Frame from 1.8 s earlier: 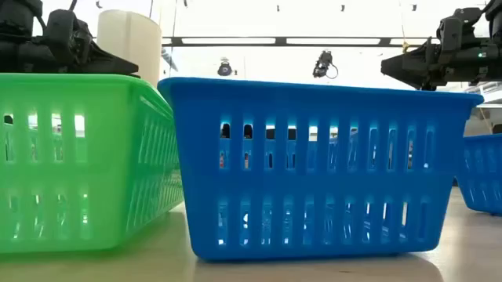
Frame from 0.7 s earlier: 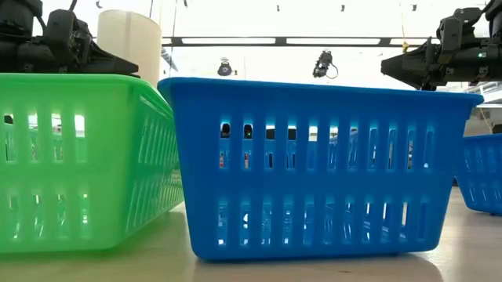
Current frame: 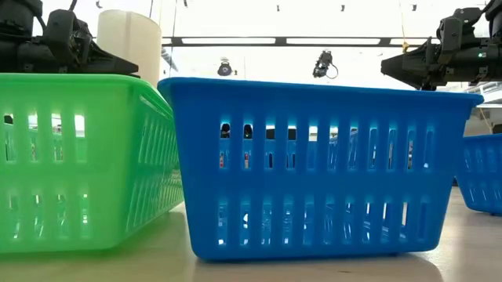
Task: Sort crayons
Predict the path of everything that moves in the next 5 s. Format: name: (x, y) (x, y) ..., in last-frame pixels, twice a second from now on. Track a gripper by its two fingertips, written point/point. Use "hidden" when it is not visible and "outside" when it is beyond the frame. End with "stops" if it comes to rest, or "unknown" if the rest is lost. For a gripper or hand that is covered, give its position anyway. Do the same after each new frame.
robot's left gripper: (140, 78)/(138, 69) (140, 78)/(138, 69) (140, 66)/(138, 55) (139, 51)/(137, 39) (143, 56)/(140, 43) (162, 75)/(163, 64) (170, 83)/(172, 73) (170, 89)/(172, 79) (160, 110)/(162, 104) stops
robot's right gripper: (381, 64)/(381, 70) (381, 64)/(381, 70) (381, 64)/(381, 70) (385, 43)/(385, 51) (376, 57)/(375, 65) (349, 95)/(351, 99) (319, 114)/(322, 116) (277, 125)/(281, 126) (251, 142)/(255, 142) (259, 173)/(263, 171) (268, 183)/(271, 181)

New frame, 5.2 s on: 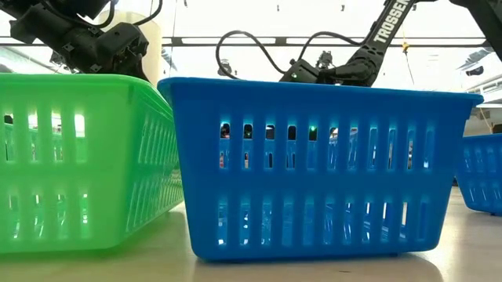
robot's right gripper: (270, 184)/(272, 183) (268, 162)/(269, 162) (302, 115)/(302, 116) (462, 81)/(458, 84) outside outside (417, 119)/(413, 123) (383, 168)/(385, 166) (375, 185)/(377, 183) (375, 188)/(376, 187) (329, 140)/(328, 142)

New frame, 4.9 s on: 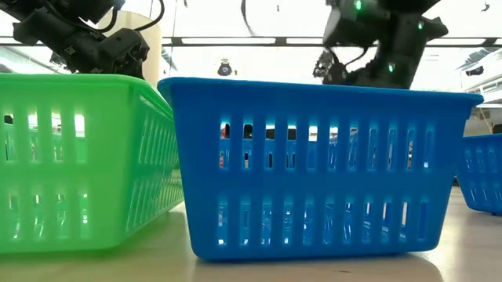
grey marker with black cap: hidden (307, 76) (311, 86) (317, 105) (284, 166) (256, 212) stops
robot's left gripper: (158, 115)/(162, 108) (158, 114)/(162, 108) (160, 113)/(163, 106) (163, 109)/(166, 102) (162, 110)/(166, 103) (164, 108)/(166, 102) (169, 108)/(169, 105) (157, 151)/(154, 146) (147, 170)/(145, 165) (147, 189)/(145, 191) (138, 196)/(138, 196)
robot's right gripper: (353, 164)/(353, 164) (301, 72)/(298, 78) (275, 75)/(269, 81) (303, 120)/(289, 116) (292, 124)/(265, 110) (247, 86)/(237, 84) (250, 123)/(249, 122) (260, 142)/(260, 141) (266, 139)/(266, 138) (275, 128)/(274, 127) (275, 128)/(274, 127)

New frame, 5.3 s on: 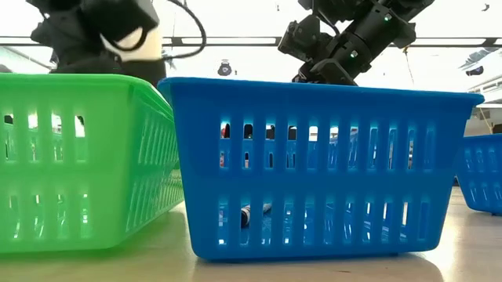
robot's left gripper: (138, 166)/(138, 166) (132, 104)/(131, 104) (69, 66)/(69, 65) outside outside outside (64, 118)/(71, 114) (150, 139)/(148, 138) (184, 158)/(178, 161) (193, 173)/(183, 178) (192, 184)/(184, 189)
robot's right gripper: (275, 128)/(274, 127) (279, 131)/(279, 129) (281, 126)/(282, 123) (282, 125)/(283, 122) (270, 117)/(270, 113) (264, 119)/(264, 116) (264, 122)/(263, 120) (278, 138)/(277, 135) (278, 136)/(277, 133) (310, 130)/(309, 127) (318, 131)/(317, 128)

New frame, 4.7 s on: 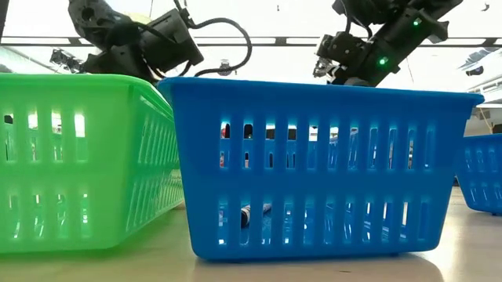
robot's left gripper: (194, 181)/(185, 188) (190, 184)/(183, 188) (175, 179)/(167, 181) (176, 178)/(169, 180) (171, 189)/(164, 192) (163, 191)/(163, 191) (149, 134)/(149, 134) (47, 83)/(47, 82) outside outside outside
robot's right gripper: (313, 125)/(312, 122) (320, 135)/(319, 132) (319, 134)/(318, 132) (317, 131)/(316, 129) (317, 129)/(316, 127) (316, 128)/(315, 126) (317, 128)/(316, 126) (316, 127)/(315, 124) (308, 123)/(308, 121) (305, 121)/(305, 119) (303, 119)/(303, 118)

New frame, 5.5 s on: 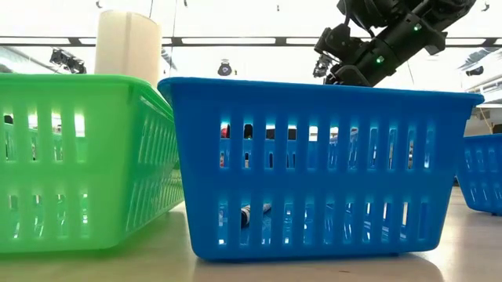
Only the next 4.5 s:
robot's left gripper: outside (79, 101)/(82, 103) (176, 119)/(175, 123) (197, 162)/(191, 164) (194, 177)/(187, 179) (189, 188)/(182, 190) (175, 189)/(175, 189) (138, 121)/(138, 121) outside outside
robot's right gripper: (303, 119)/(303, 118) (302, 117)/(302, 116) (305, 119)/(304, 119) (311, 124)/(308, 124) (312, 126)/(310, 126) (312, 125)/(310, 125) (312, 125)/(310, 125) (312, 125)/(310, 125) (312, 118)/(310, 119) (303, 102)/(300, 103)

